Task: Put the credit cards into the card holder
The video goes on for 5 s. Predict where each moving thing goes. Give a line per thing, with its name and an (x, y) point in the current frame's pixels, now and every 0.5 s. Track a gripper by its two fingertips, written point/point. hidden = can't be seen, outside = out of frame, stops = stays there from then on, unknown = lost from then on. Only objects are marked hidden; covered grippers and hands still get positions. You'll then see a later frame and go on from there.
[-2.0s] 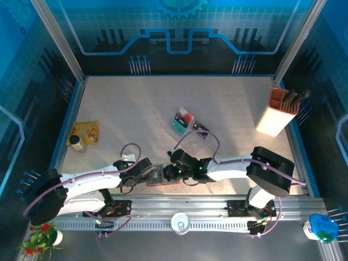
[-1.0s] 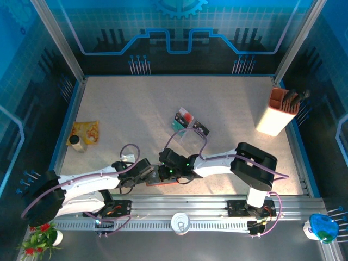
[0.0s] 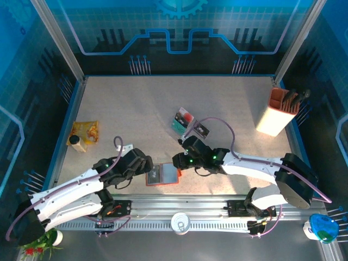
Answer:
red card holder: (163, 174) (163, 174) (164, 174) (173, 171) (173, 171) (173, 171) (172, 172) (172, 172) (170, 171) stops
black credit card: (154, 174) (154, 174) (155, 175) (164, 171) (164, 171) (164, 171) (164, 172) (164, 172) hidden hidden hidden
robot's left gripper: (129, 167)/(148, 162) (138, 167)/(157, 164) (140, 167)/(159, 164) (143, 166)/(162, 163) (148, 167)/(167, 164) (154, 170)/(173, 170) (155, 170)/(174, 170) (153, 170)/(172, 170) (151, 171)/(168, 171) stops
robot's right gripper: (174, 161)/(178, 160) (177, 167)/(186, 164) (184, 167)/(184, 167) (191, 166)/(197, 165) (191, 157)/(192, 157) (185, 161)/(186, 161) (182, 164)/(182, 164) (178, 164)/(179, 164) (177, 161)/(179, 161) (176, 164)/(180, 163) (174, 164)/(177, 163)

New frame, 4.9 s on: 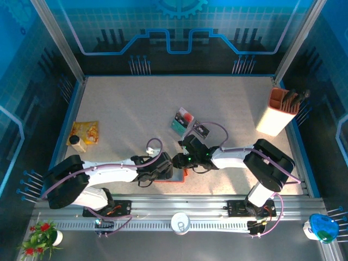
robot's left gripper: (151, 171)/(168, 171) (147, 169)/(167, 169) (134, 166)/(152, 162) (131, 166)/(149, 161) (132, 167)/(151, 162) (134, 169)/(153, 165) stops
robot's right gripper: (174, 164)/(177, 163) (171, 163)/(174, 163) (156, 164)/(165, 163) (152, 168)/(161, 167) (163, 140)/(172, 139) (174, 124)/(178, 122) (177, 126)/(180, 123) (178, 126)/(179, 125) (177, 126)/(181, 123) (177, 126)/(182, 122) (178, 127)/(179, 125)

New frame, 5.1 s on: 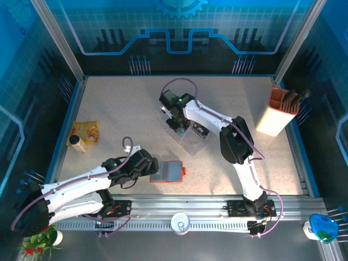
green credit card: (178, 127) (176, 126) (172, 137) (173, 160) (170, 162) (168, 164) (167, 165) (167, 167) (164, 170) stops
robot's left gripper: (135, 168)/(154, 164) (135, 168)/(154, 164) (135, 168)/(154, 165) (134, 171)/(154, 169) (133, 173)/(153, 171) (133, 173)/(152, 171) (133, 173)/(152, 170) (133, 173)/(152, 170) (133, 173)/(152, 170) (124, 174)/(143, 169) (120, 178)/(139, 172)
robot's right gripper: (178, 127)/(179, 126) (176, 125)/(176, 125) (176, 135)/(176, 135) (175, 162)/(175, 161) (172, 162)/(172, 162) (172, 164)/(172, 164) (172, 166)/(172, 166) (172, 168)/(172, 168) (169, 170)/(169, 170) stops

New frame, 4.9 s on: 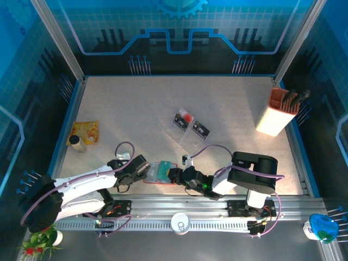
green credit card: (164, 171) (162, 171) (162, 172) (161, 173) (161, 173) (161, 174) (159, 174) (156, 173) (154, 173) stops
robot's right gripper: (169, 171)/(169, 171) (166, 172)/(166, 172) (166, 174)/(167, 174) (167, 175)/(167, 175) (166, 175)/(166, 175) (168, 176)/(168, 176) (165, 175)/(166, 175) (157, 174)/(161, 174) (160, 171)/(160, 171) (159, 174)/(159, 174) (158, 172)/(161, 172)

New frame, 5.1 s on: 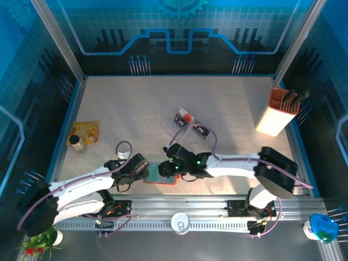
red card holder: (160, 173) (160, 173) (162, 173) (165, 173) (166, 172) (166, 172) (166, 172) (166, 172) (167, 172) (170, 171) (173, 170)
robot's left gripper: (123, 176)/(142, 170) (125, 171)/(144, 164) (127, 172)/(146, 167) (134, 170)/(152, 164) (142, 168)/(159, 162) (144, 167)/(161, 161) (146, 168)/(163, 162) (147, 168)/(164, 162) (150, 167)/(167, 163) (159, 160)/(175, 154) (165, 159)/(179, 153)
robot's right gripper: (160, 170)/(164, 169) (175, 173)/(186, 170) (178, 171)/(180, 170) (185, 165)/(186, 164) (183, 165)/(186, 164) (176, 170)/(176, 170) (180, 171)/(180, 171) (179, 171)/(179, 171) (177, 171)/(178, 171) (177, 170)/(177, 170) (181, 166)/(184, 166)

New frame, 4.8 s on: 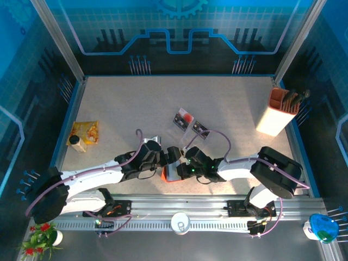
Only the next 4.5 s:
robot's left gripper: (164, 159)/(179, 153) (165, 159)/(180, 153) (174, 163)/(190, 158) (174, 165)/(191, 160) (161, 146)/(176, 139) (140, 157)/(155, 149) (146, 164)/(164, 160) (152, 171)/(170, 170) (152, 171)/(171, 172) (154, 170)/(173, 172)
robot's right gripper: (178, 170)/(178, 170) (186, 163)/(191, 162) (197, 161)/(202, 161) (201, 163)/(205, 162) (182, 166)/(185, 165) (169, 169)/(169, 169) (186, 174)/(186, 174) (184, 173)/(184, 173) (187, 167)/(190, 166) (185, 168)/(190, 166)

